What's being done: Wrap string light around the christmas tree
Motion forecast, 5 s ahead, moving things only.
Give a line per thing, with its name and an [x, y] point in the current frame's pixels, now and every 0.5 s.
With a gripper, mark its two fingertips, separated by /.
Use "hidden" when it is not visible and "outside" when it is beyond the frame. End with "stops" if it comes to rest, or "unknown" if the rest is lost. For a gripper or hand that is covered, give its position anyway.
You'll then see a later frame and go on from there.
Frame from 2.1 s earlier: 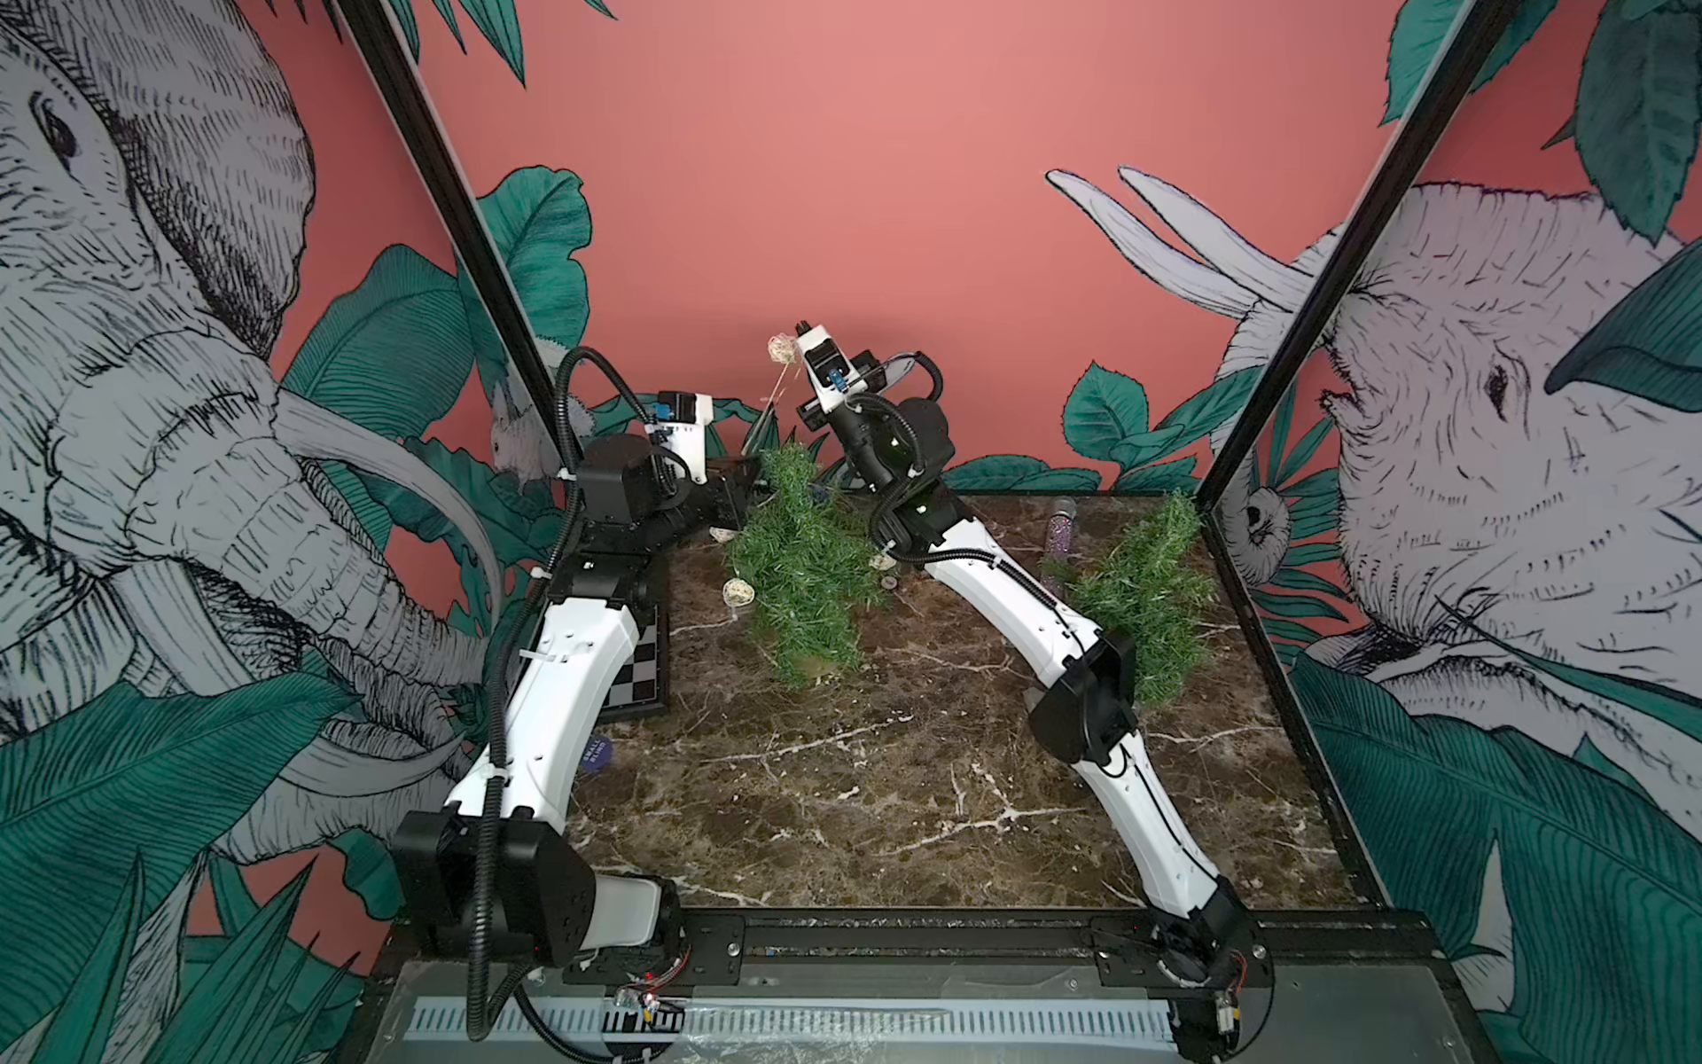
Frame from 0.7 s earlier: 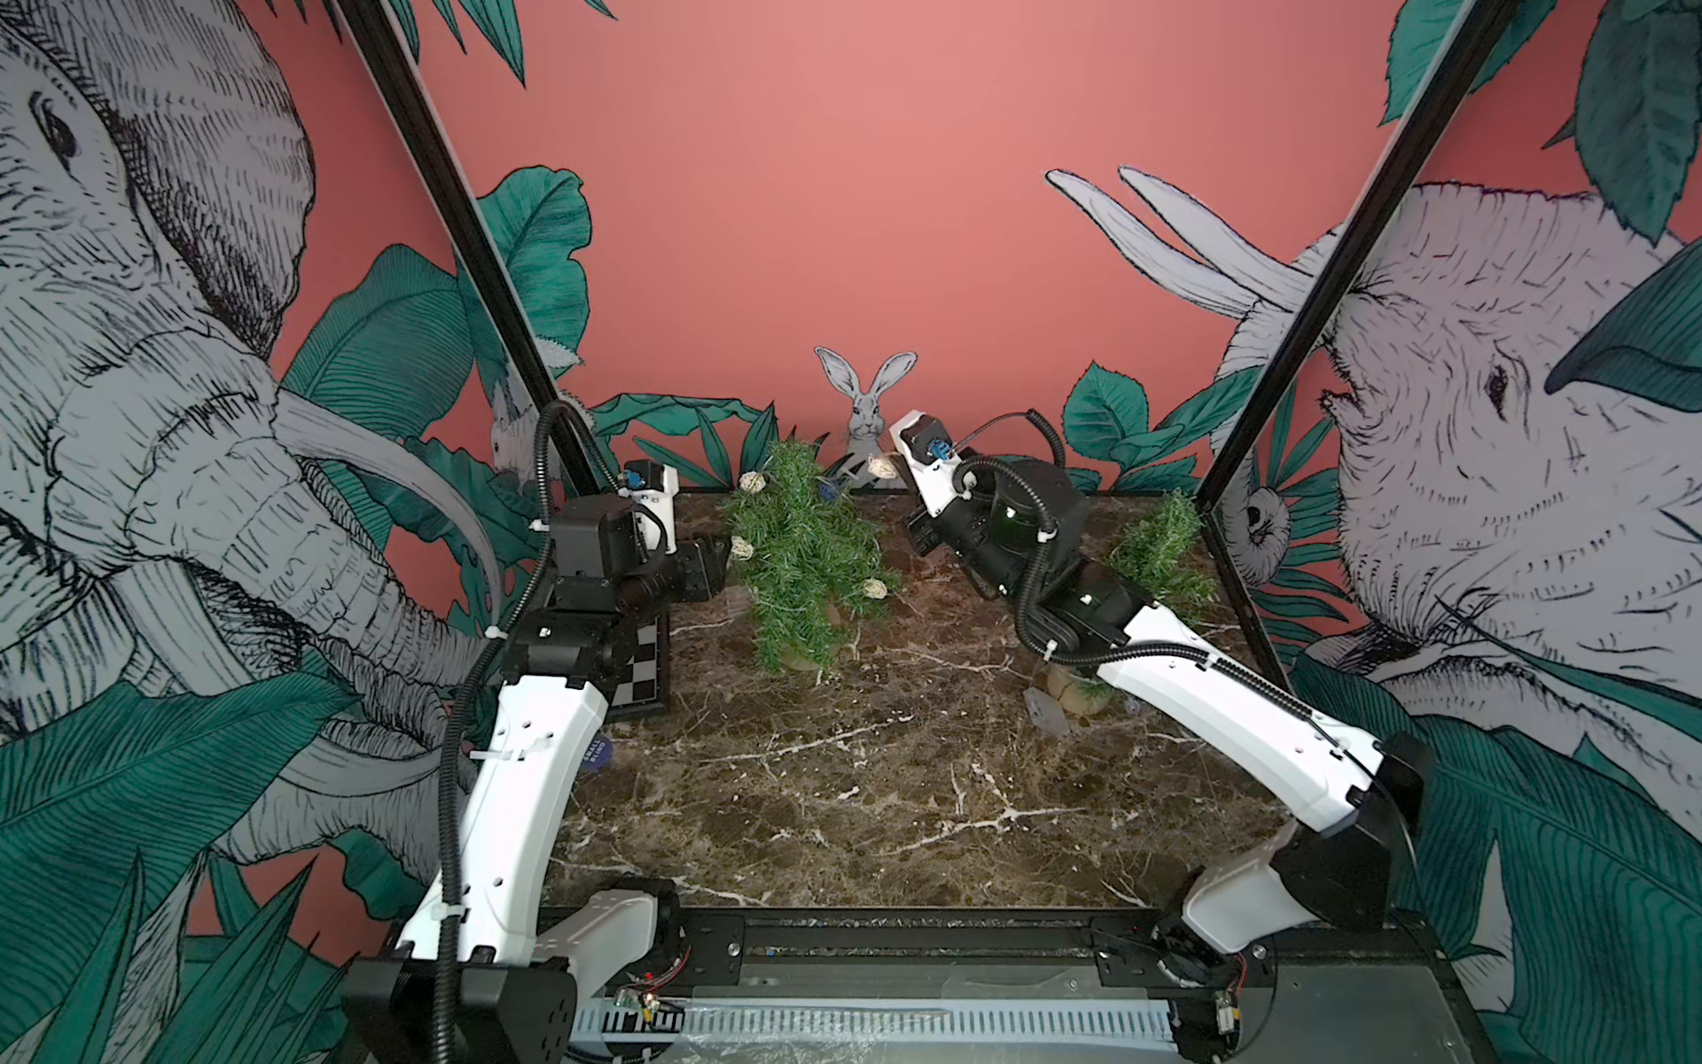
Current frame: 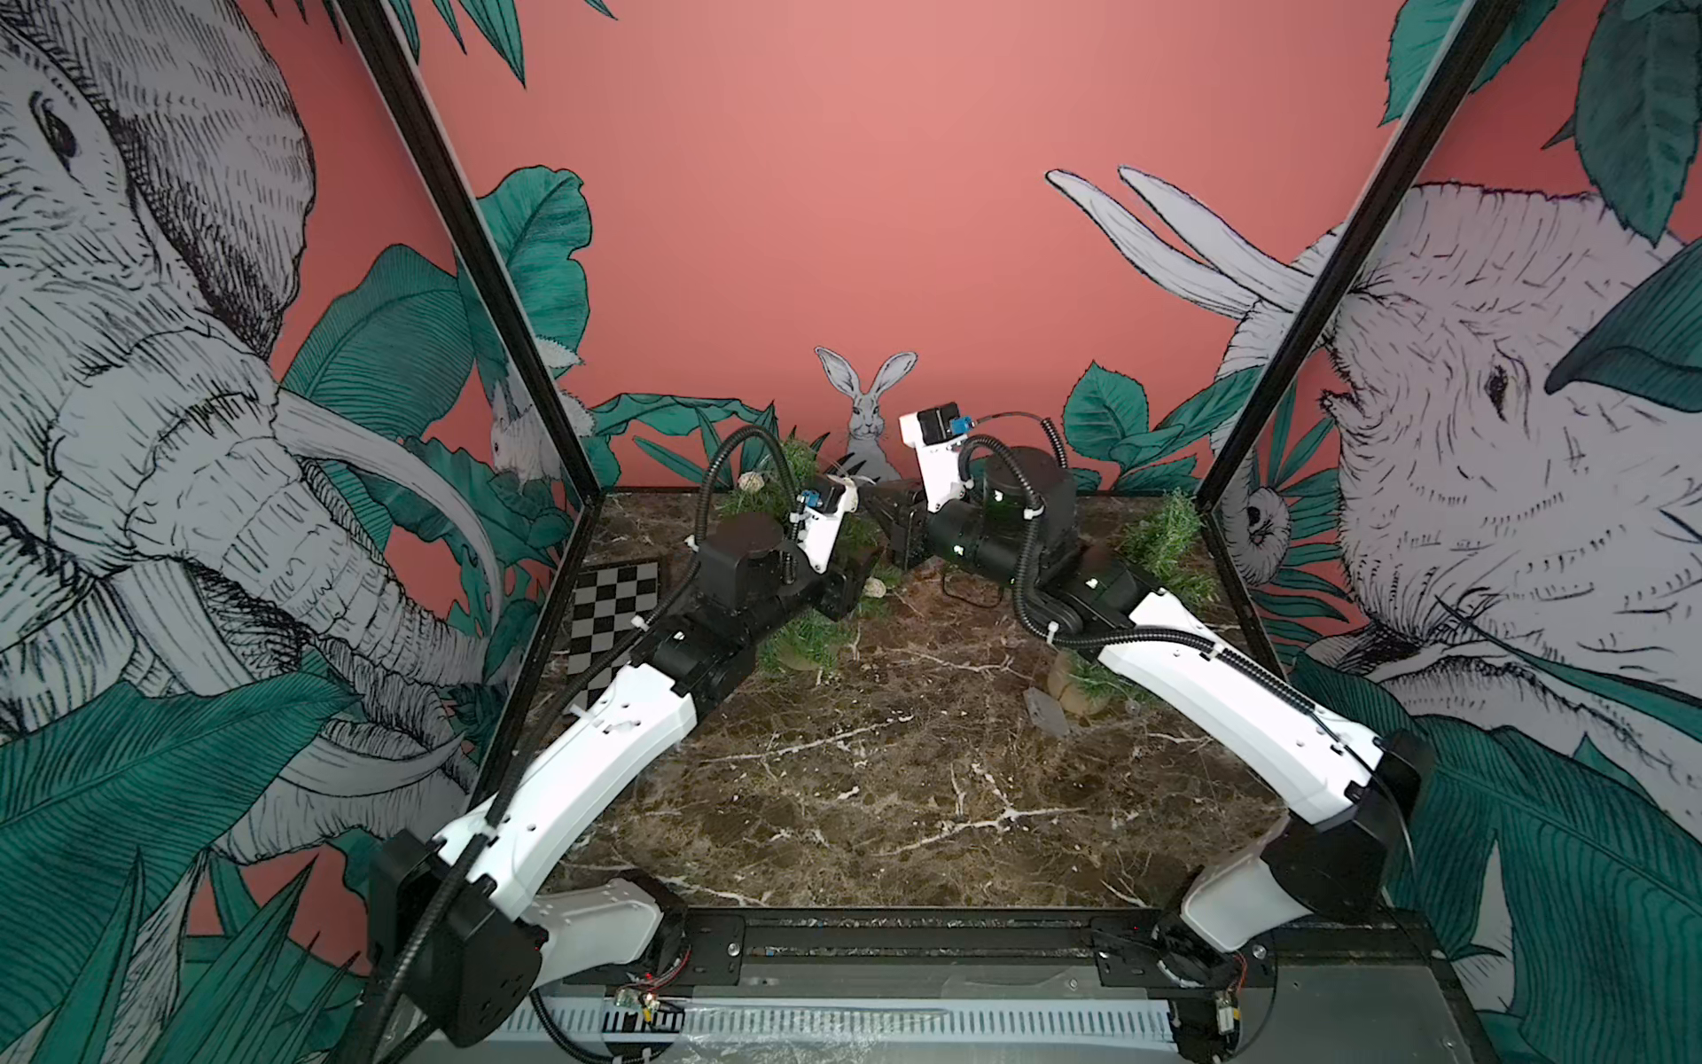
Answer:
string light with white and blue balls: [822, 524] [822, 524] [832, 521] [841, 517] [848, 516] [848, 511] [851, 505] [854, 511] [864, 536] [864, 555] [862, 559]
small christmas tree: [806, 559] [806, 559] [808, 561] [811, 563] [806, 564] [808, 564] [811, 564] [811, 564] [837, 558] [857, 554] [864, 551]
left gripper: [875, 561]/[870, 577] [870, 544]/[867, 559] [894, 524]/[891, 540] [871, 486]/[869, 505] [875, 452]/[872, 471] [875, 460]/[872, 479] [870, 463]/[867, 481] [867, 471]/[864, 489] [888, 485]/[883, 501] [888, 518]/[885, 531] [892, 522]/[890, 535]
right gripper: [856, 489]/[862, 481] [872, 489]/[875, 479] [880, 505]/[883, 495] [907, 499]/[910, 488] [856, 551]/[862, 537] [843, 489]/[851, 479] [838, 439]/[846, 431] [846, 465]/[854, 458] [908, 505]/[916, 497] [916, 545]/[924, 537] [926, 558]/[934, 547]

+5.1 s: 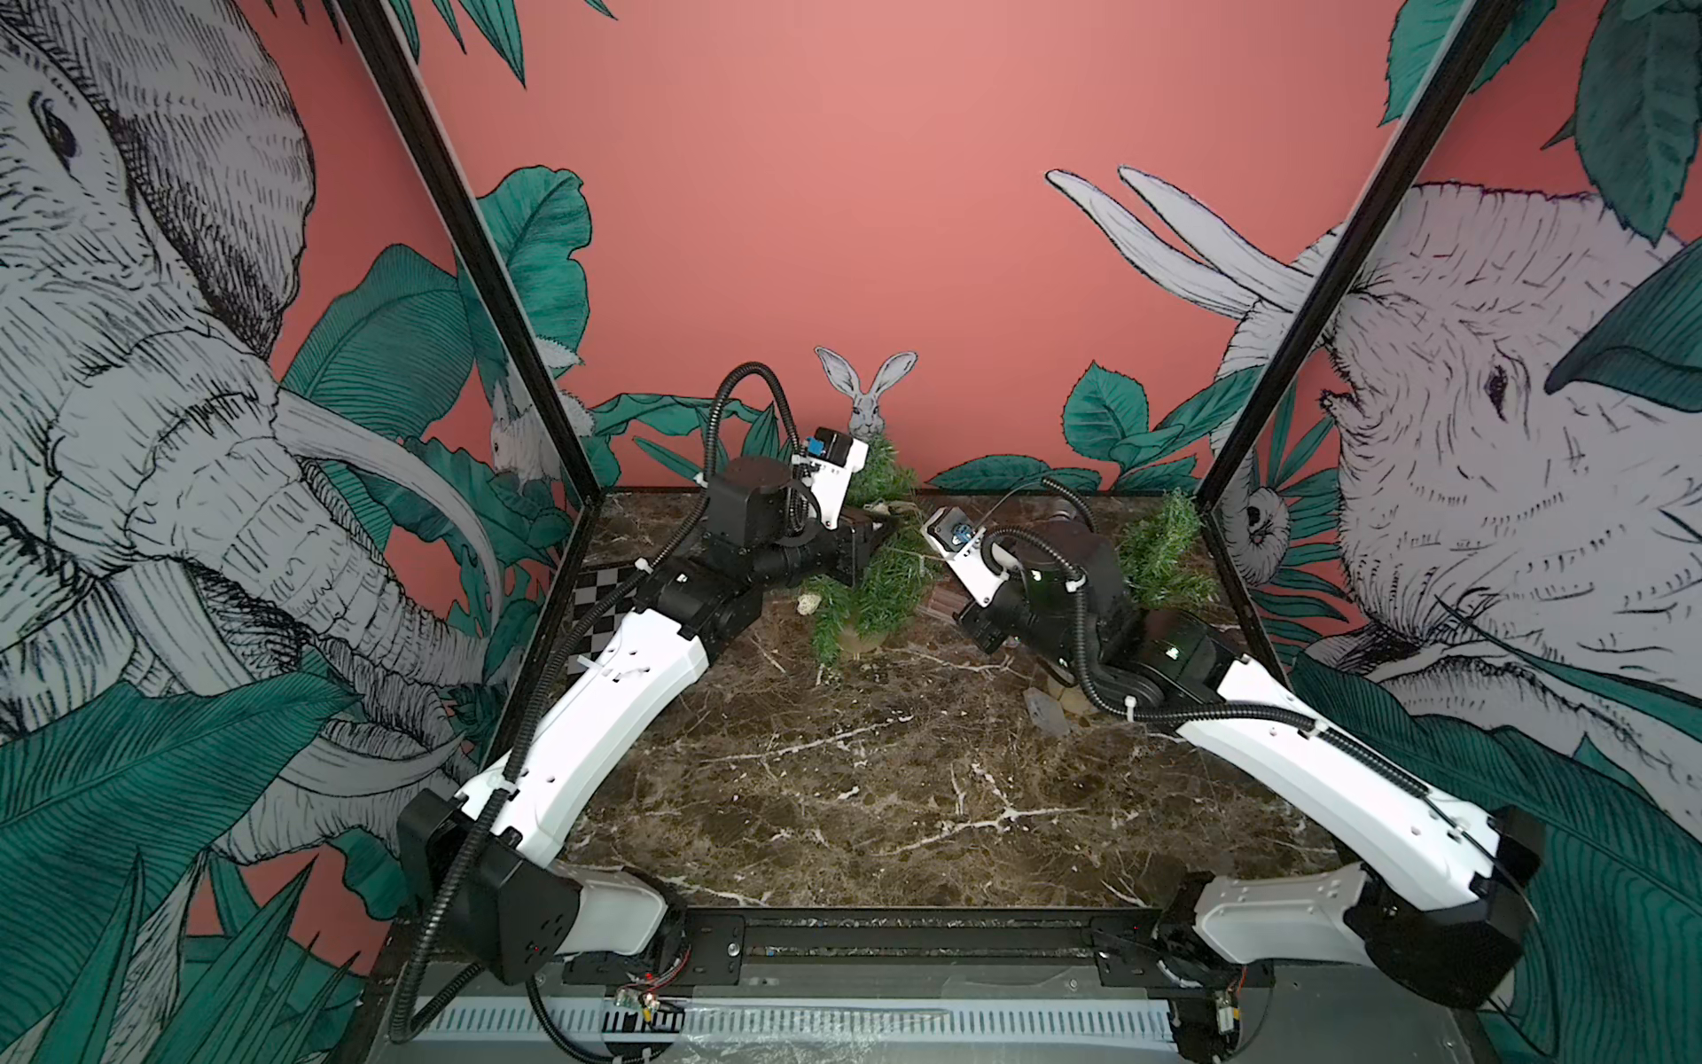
string light with white and blue balls: [862, 559] [862, 557] [866, 546] [879, 527] [901, 530] [903, 541] stops
left gripper: [894, 521]/[891, 535] [858, 519]/[849, 545] [843, 542]/[831, 567] [854, 546]/[846, 561] [893, 519]/[887, 534] [909, 530]/[902, 547] [918, 564]/[909, 584] [918, 539]/[908, 560] [918, 513]/[907, 536] [918, 497]/[907, 521] [917, 498]/[907, 522]
right gripper: [928, 559]/[936, 548] [910, 564]/[919, 552] [902, 504]/[914, 488] [907, 429]/[915, 421] [919, 441]/[926, 433] [916, 462]/[924, 454] [912, 503]/[921, 494] [918, 537]/[929, 524] [924, 570]/[937, 554] [922, 576]/[936, 559] [911, 544]/[926, 531]

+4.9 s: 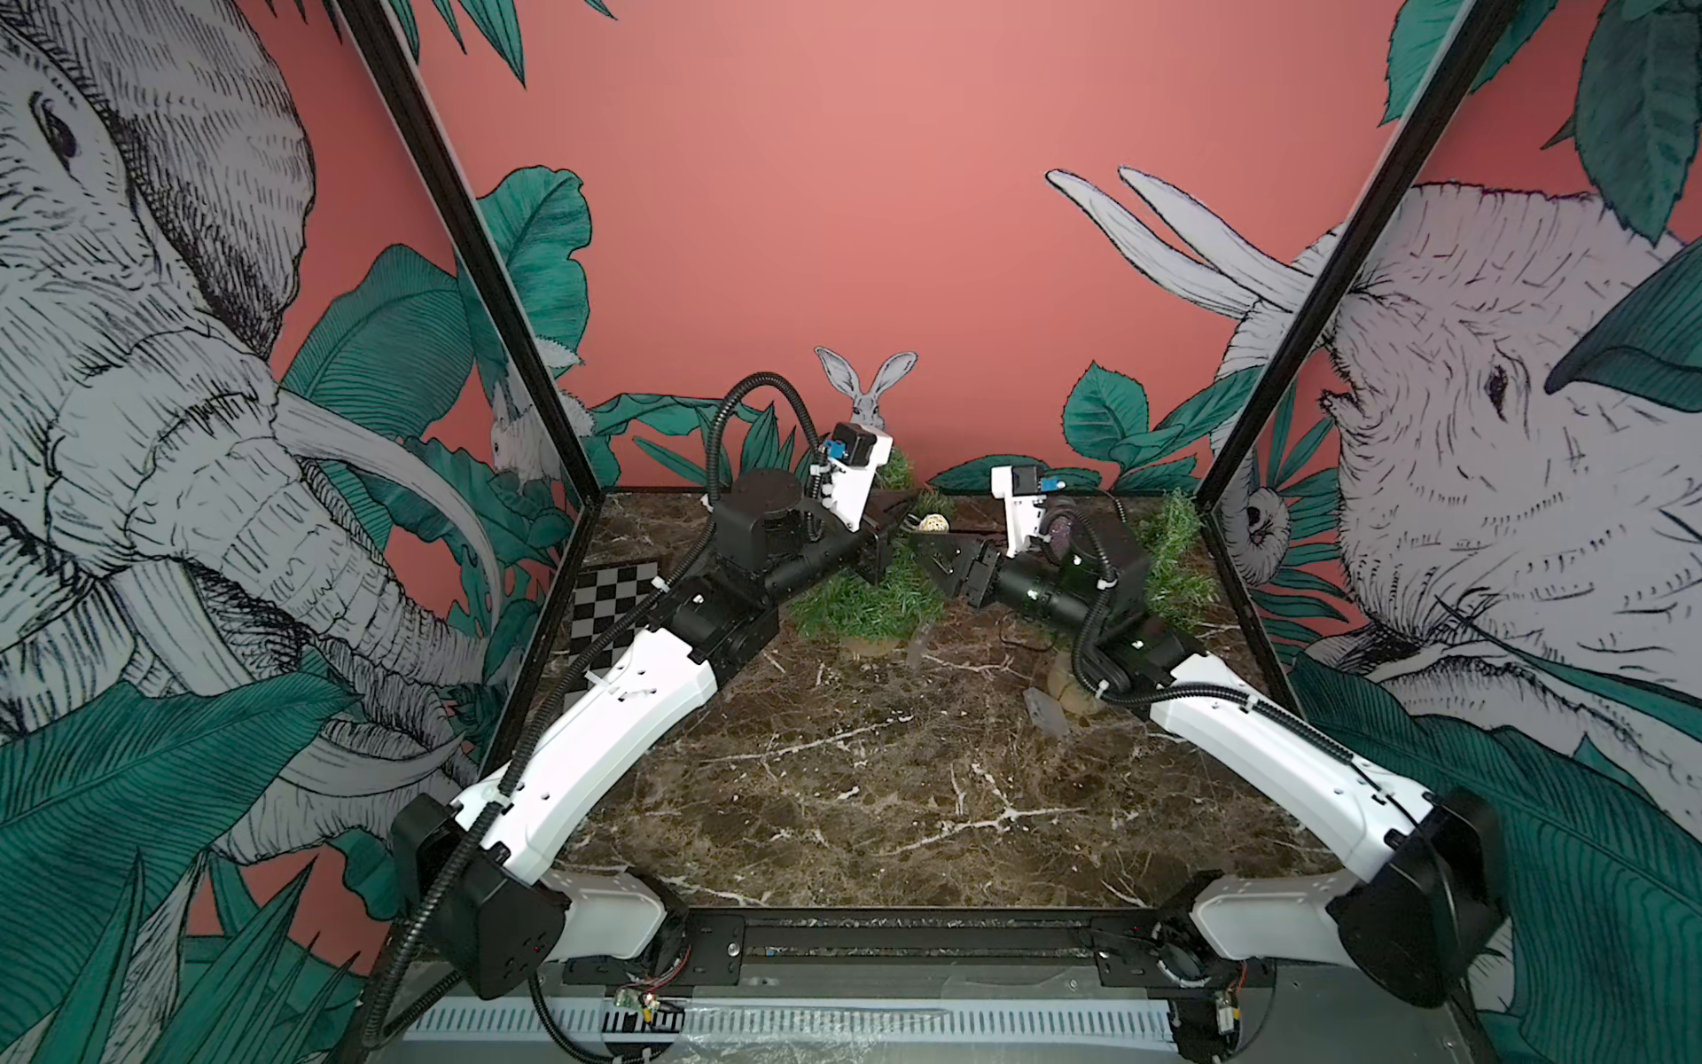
left gripper: [918, 497]/[907, 521] [915, 500]/[907, 524] [864, 508]/[854, 535] [874, 532]/[865, 551] [864, 567]/[855, 587] [835, 575]/[828, 593] [802, 576]/[796, 593] [762, 559]/[759, 575] [737, 501]/[735, 515] [759, 451]/[756, 463] [830, 413]/[827, 425]
right gripper: [910, 545]/[925, 532] [920, 535]/[931, 527] [963, 505]/[971, 497] [979, 512]/[986, 504] [999, 459]/[1005, 448] [977, 442]/[983, 432] [935, 443]/[940, 433] [908, 466]/[913, 455] [938, 464]/[947, 453] [946, 454]/[956, 444] [920, 448]/[929, 439]

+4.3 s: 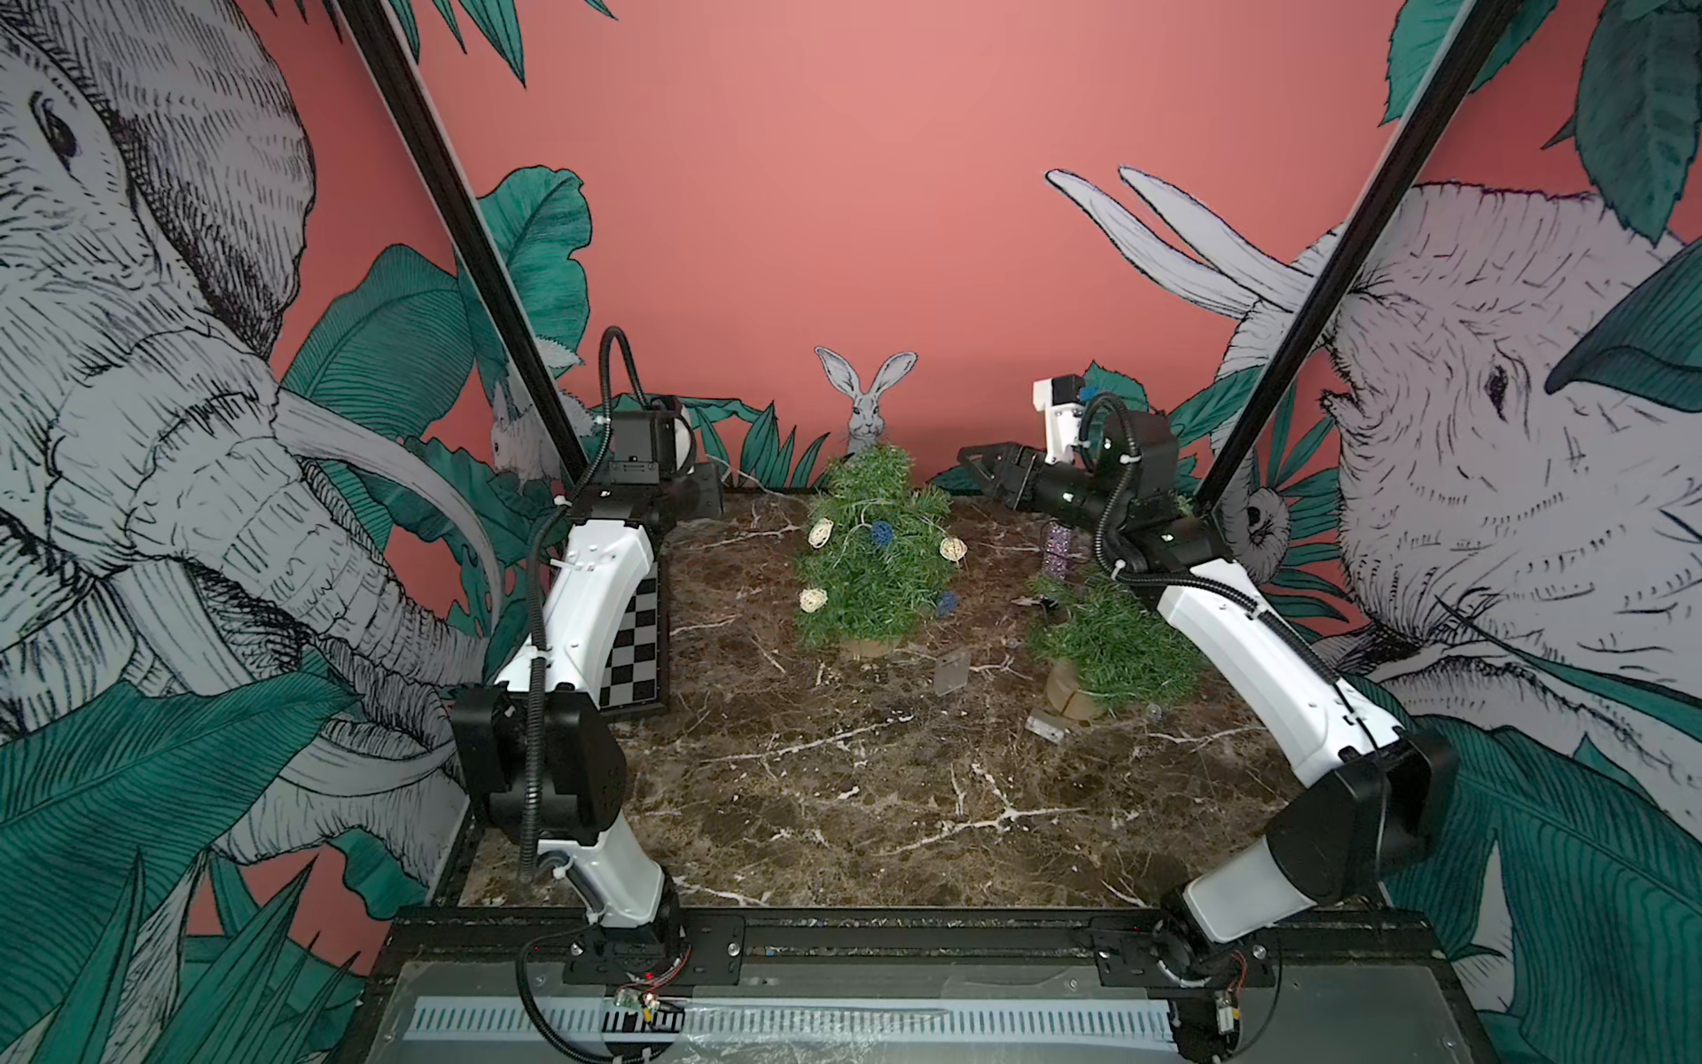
left gripper: [726, 468]/[723, 481] [797, 430]/[794, 443] [868, 393]/[865, 404] [904, 388]/[901, 399] [908, 409]/[905, 420] [873, 447]/[870, 459] [838, 484]/[835, 497] [860, 556]/[855, 572] [872, 581]/[865, 596] [883, 601]/[875, 617] [878, 605]/[870, 621]
right gripper: [957, 458]/[968, 447] [932, 451]/[941, 441] [906, 444]/[915, 436] [901, 438]/[909, 430] [915, 445]/[923, 437] [953, 505]/[961, 492] [992, 564]/[1000, 548] [950, 596]/[955, 583] [947, 623]/[952, 610] [947, 649]/[952, 636] [940, 660]/[948, 649]

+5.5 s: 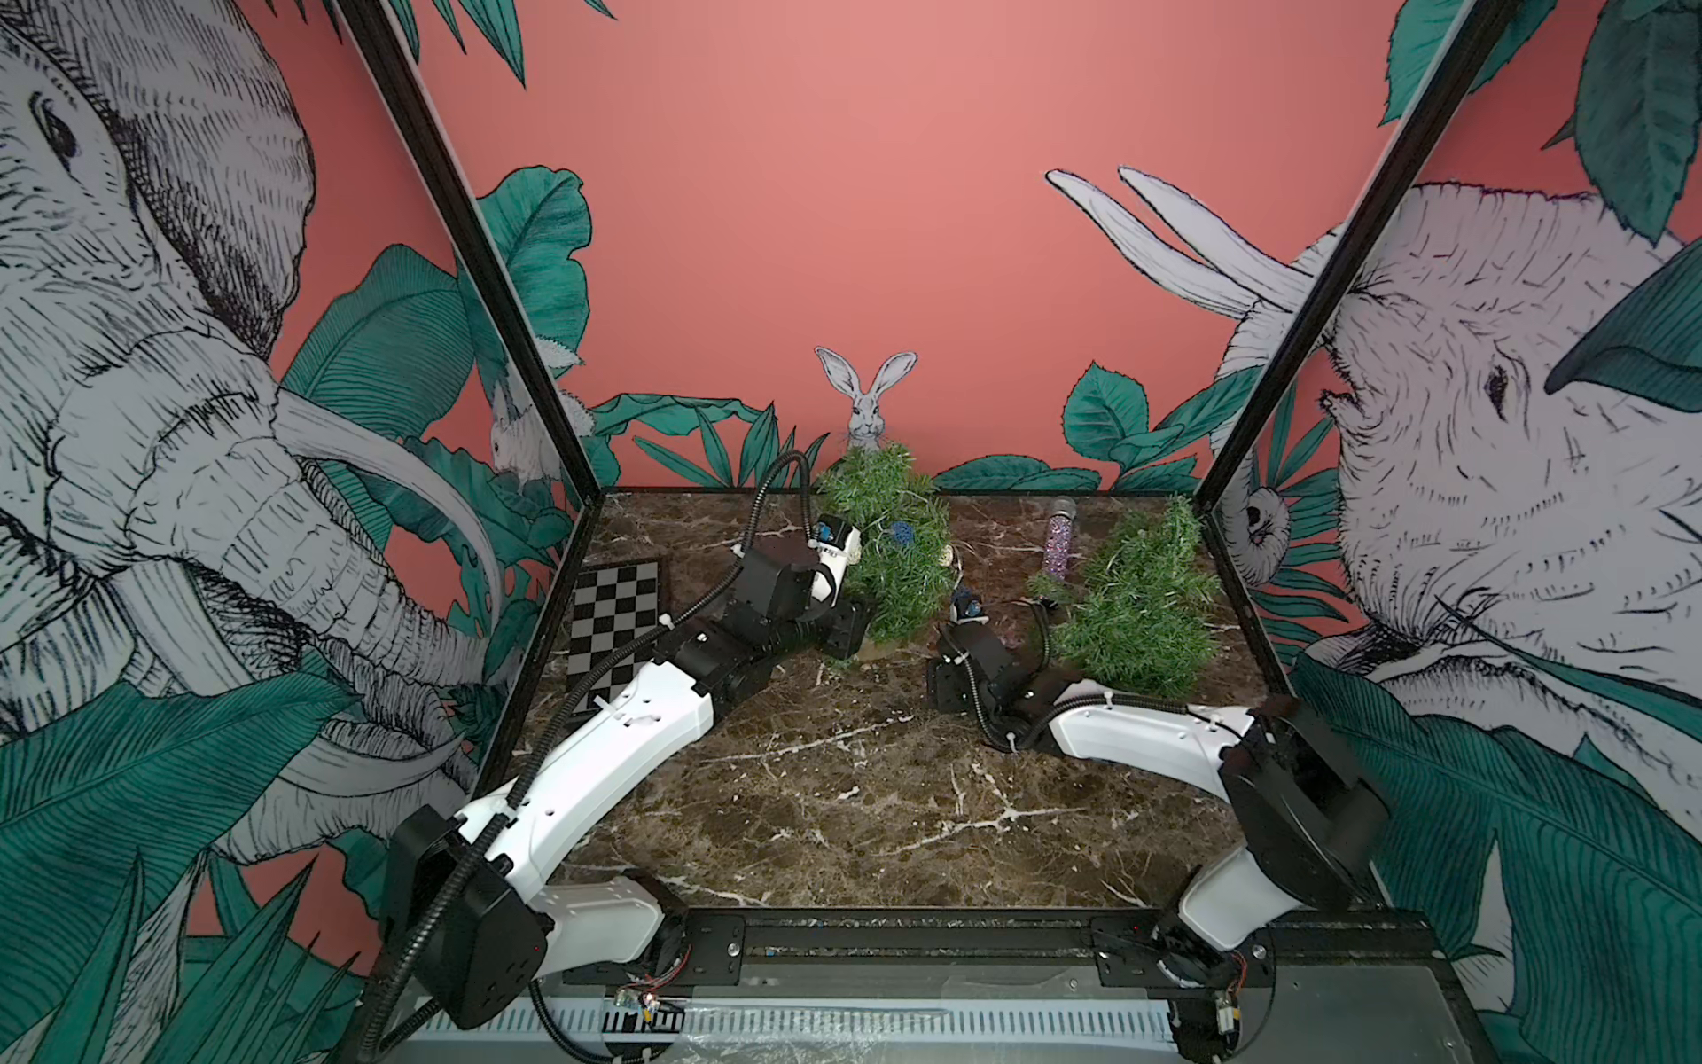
left gripper: [872, 609]/[864, 625] [863, 613]/[855, 629] [833, 616]/[827, 634] [826, 627]/[819, 645] [831, 636]/[822, 654] [828, 641]/[818, 658] [824, 646]/[814, 662] [827, 644]/[816, 660] [827, 649]/[816, 665] [818, 646]/[809, 662] [811, 644]/[803, 660]
right gripper: [933, 670]/[944, 662] [928, 657]/[938, 649] [917, 668]/[927, 656] [904, 656]/[919, 641] [883, 635]/[900, 620] [856, 625]/[870, 610] [830, 614]/[840, 601] [830, 614]/[840, 601] [830, 625]/[840, 612] [855, 634]/[868, 619] [883, 645]/[899, 629]

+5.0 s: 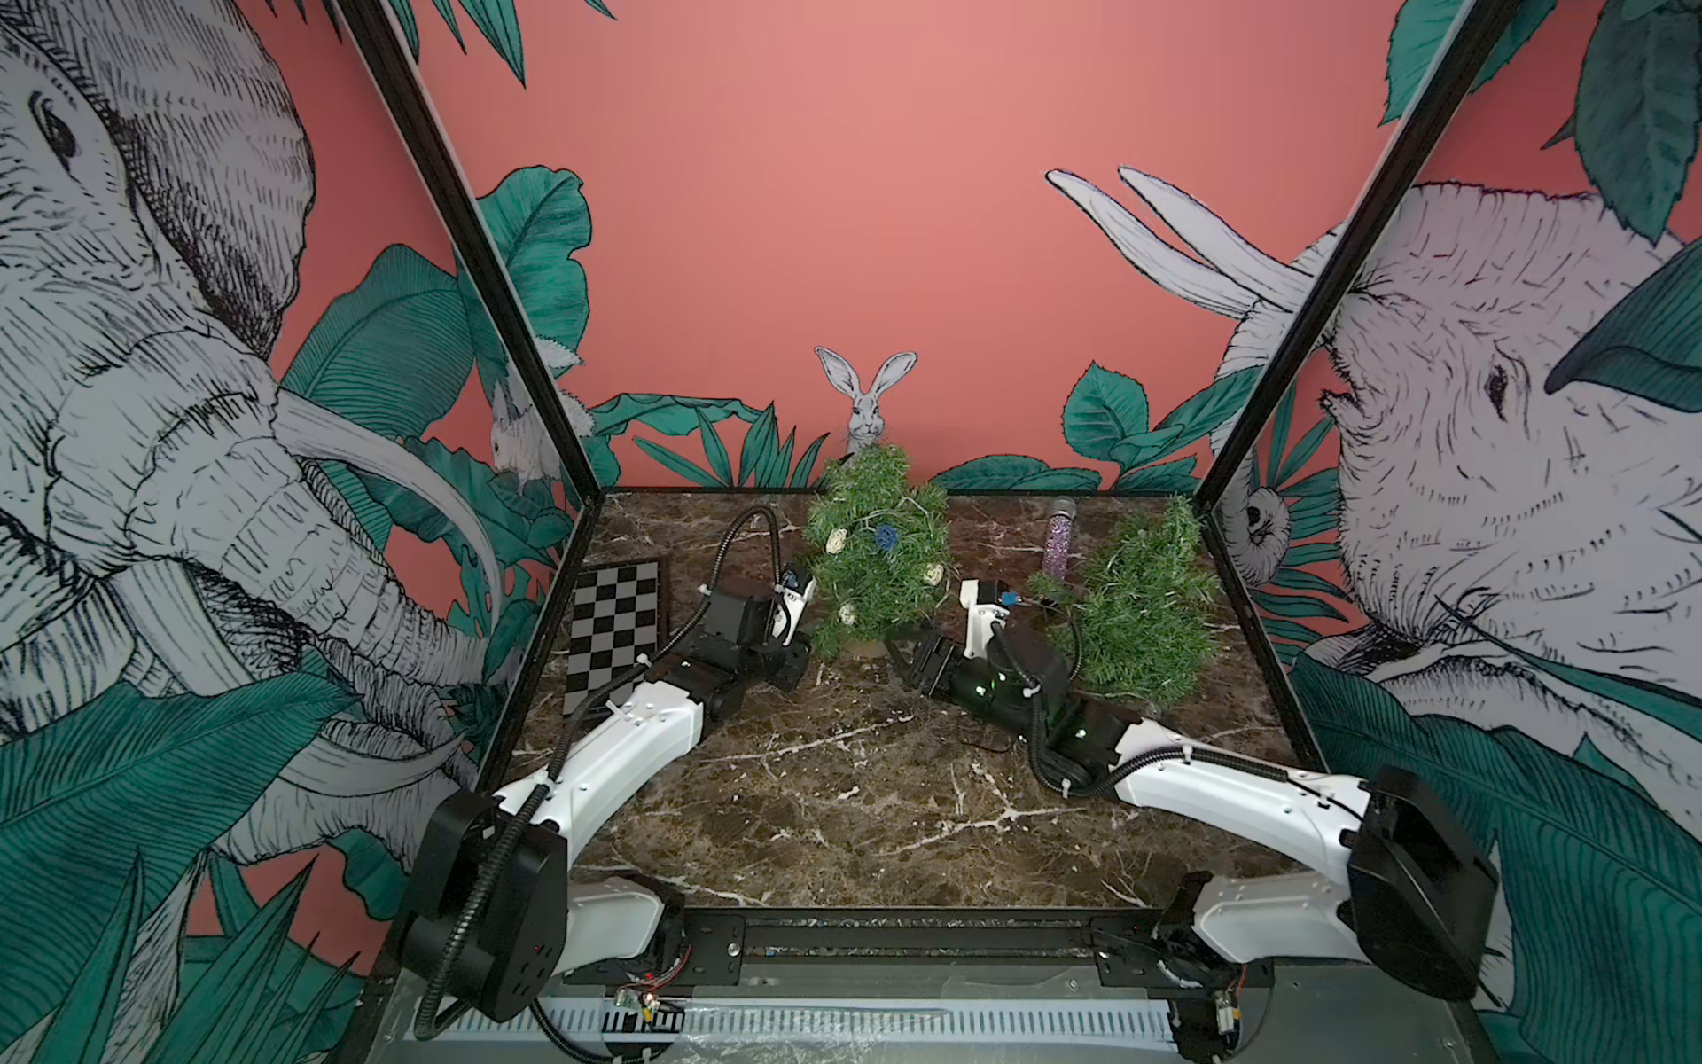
left gripper: [811, 644]/[803, 660] [806, 646]/[798, 662] [802, 644]/[794, 660] [799, 642]/[791, 658] [803, 638]/[795, 653] [798, 638]/[790, 654] [800, 636]/[792, 651] [759, 633]/[748, 642] [714, 641]/[699, 643] [707, 676]/[689, 674] [717, 660]/[698, 658]
right gripper: [886, 646]/[902, 630] [920, 676]/[925, 662] [928, 688]/[935, 674] [954, 695]/[964, 682] [969, 683]/[980, 671] [1024, 644]/[1038, 633] [1111, 505]/[1127, 495] [1179, 545]/[1195, 539] [1221, 603]/[1237, 600] [1202, 643]/[1218, 642] [1172, 656]/[1188, 656]

